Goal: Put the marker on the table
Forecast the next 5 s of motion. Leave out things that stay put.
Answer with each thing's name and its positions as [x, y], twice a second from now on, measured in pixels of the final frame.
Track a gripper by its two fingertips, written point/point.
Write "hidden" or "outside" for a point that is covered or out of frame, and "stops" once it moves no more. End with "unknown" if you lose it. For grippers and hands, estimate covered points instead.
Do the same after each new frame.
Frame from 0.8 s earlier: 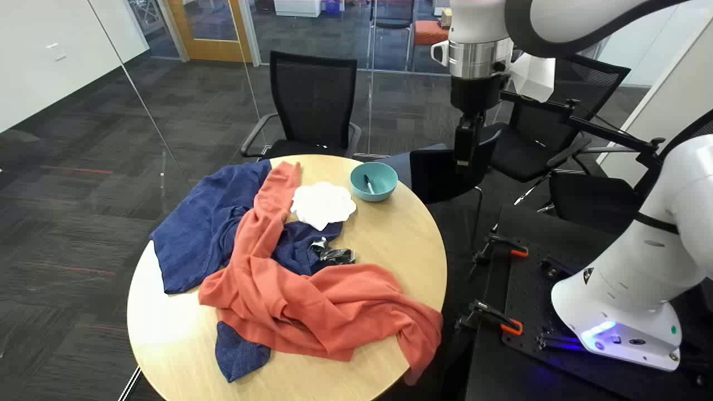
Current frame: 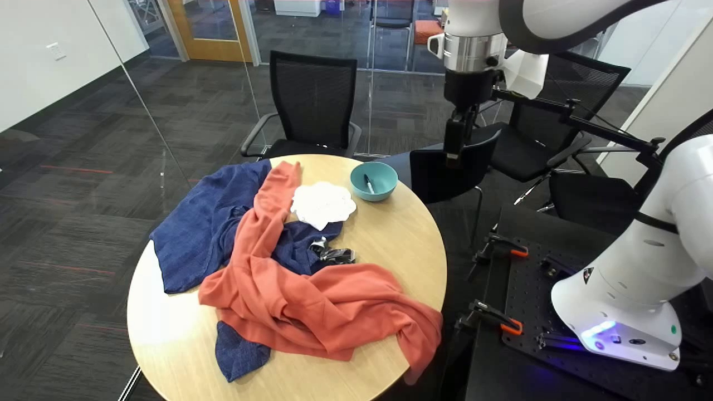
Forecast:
gripper: [463, 141]/[453, 165] [428, 120]/[410, 137] [406, 136]/[383, 148] [399, 160]/[375, 168] [397, 162]/[374, 171] [390, 162]/[367, 168] [390, 170]/[366, 175] [389, 175]/[366, 180] [387, 178]/[365, 183] [382, 183]/[367, 187] [373, 178]/[370, 179]

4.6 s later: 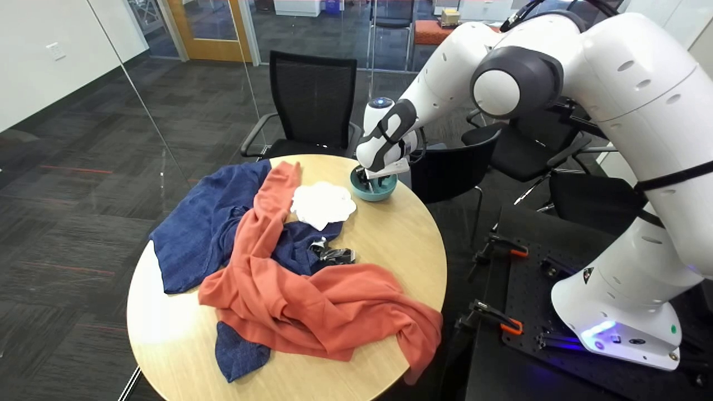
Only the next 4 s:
black and grey marker: [369, 184] [374, 181] [380, 177] [385, 181] [389, 214] [390, 232] [384, 245] [381, 249] [380, 250]
gripper: [380, 184]/[368, 187] [373, 175]/[370, 175] [378, 157]/[374, 157] [385, 175]/[381, 176] [387, 207]/[383, 208] [387, 222]/[382, 223] [389, 224]/[378, 228] [393, 218]/[368, 228] [393, 217]/[367, 227]

